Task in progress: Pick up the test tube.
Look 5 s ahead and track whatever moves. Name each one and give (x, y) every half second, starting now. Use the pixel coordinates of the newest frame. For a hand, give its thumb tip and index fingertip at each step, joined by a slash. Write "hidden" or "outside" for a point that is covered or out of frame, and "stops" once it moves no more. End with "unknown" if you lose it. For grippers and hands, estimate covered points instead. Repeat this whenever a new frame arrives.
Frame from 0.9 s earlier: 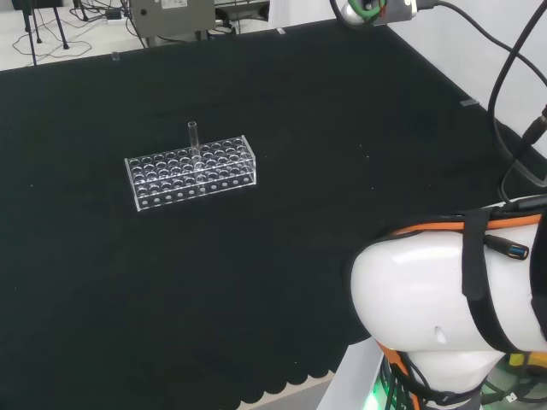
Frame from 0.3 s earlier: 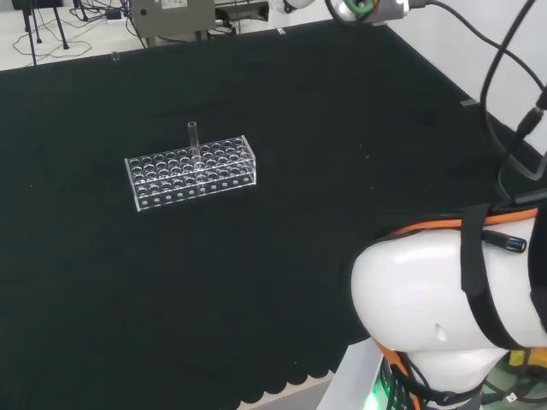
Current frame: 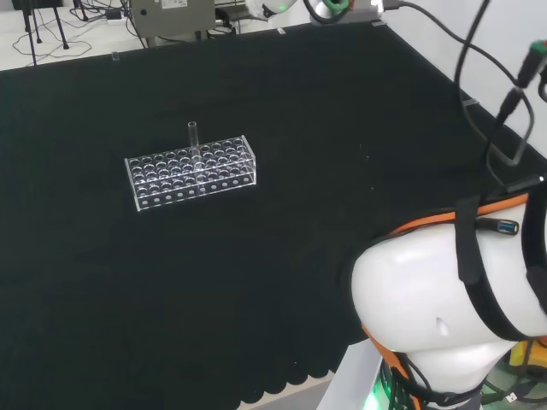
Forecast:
white and black robot hand: (254, 11)/(258, 0) (227, 21)/(232, 0) (218, 43)/(219, 13) (212, 63)/(210, 38) (204, 85)/(200, 61) (196, 109)/(190, 89) (194, 127)/(186, 111) (196, 139)/(187, 124) (195, 141)/(187, 126) (189, 140)/(183, 124) (189, 140)/(184, 126)

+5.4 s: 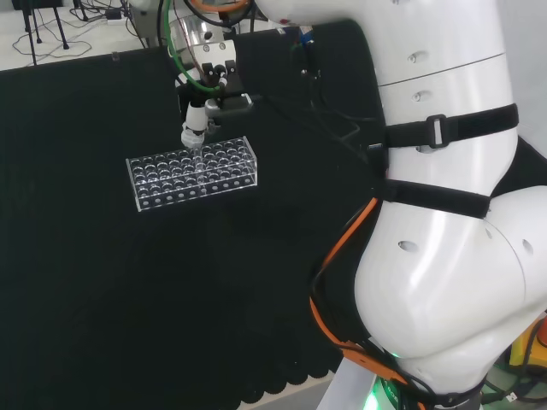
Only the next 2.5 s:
clear test tube: (198, 157) (198, 153) (197, 144) (197, 132) (197, 119) (197, 107)
white and black robot hand: (191, 142)/(190, 128) (195, 139)/(190, 125) (196, 133)/(189, 118) (196, 120)/(188, 104) (196, 106)/(187, 91) (196, 93)/(186, 78)

